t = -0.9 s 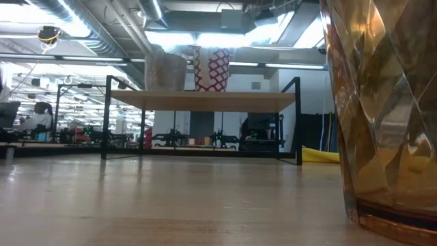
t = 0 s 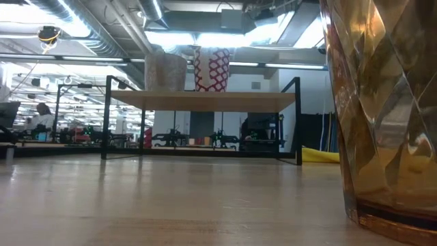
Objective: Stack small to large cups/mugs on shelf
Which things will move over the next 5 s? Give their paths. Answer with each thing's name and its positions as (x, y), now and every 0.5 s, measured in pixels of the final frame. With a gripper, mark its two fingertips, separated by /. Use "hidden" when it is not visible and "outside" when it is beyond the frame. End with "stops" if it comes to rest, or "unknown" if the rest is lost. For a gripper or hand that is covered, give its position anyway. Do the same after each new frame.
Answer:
amber faceted tumbler: (392, 111) (392, 108) (392, 104) (370, 72) (311, 41) (255, 32) (264, 52) (262, 45) (268, 53) (265, 55) (260, 57)
robot's right gripper: outside outside outside/(397, 21) (409, 38)/(409, 40) outside (267, 23)/(268, 24) (275, 52)/(277, 52) (272, 43)/(273, 44) (271, 45)/(275, 47) (263, 46)/(266, 48) (262, 47)/(265, 48)

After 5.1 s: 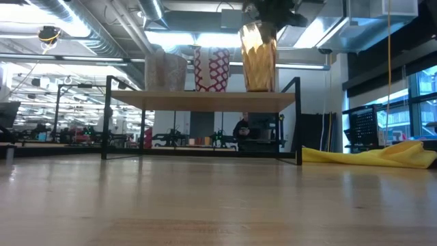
robot's left gripper: outside outside outside outside outside outside (93, 3)/(91, 1) (106, 55)/(105, 53) (112, 61)/(111, 60) stops
robot's right gripper: (258, 43)/(262, 45) (259, 24)/(266, 28) outside outside outside outside outside (341, 49)/(333, 59) (342, 67)/(335, 76) stops

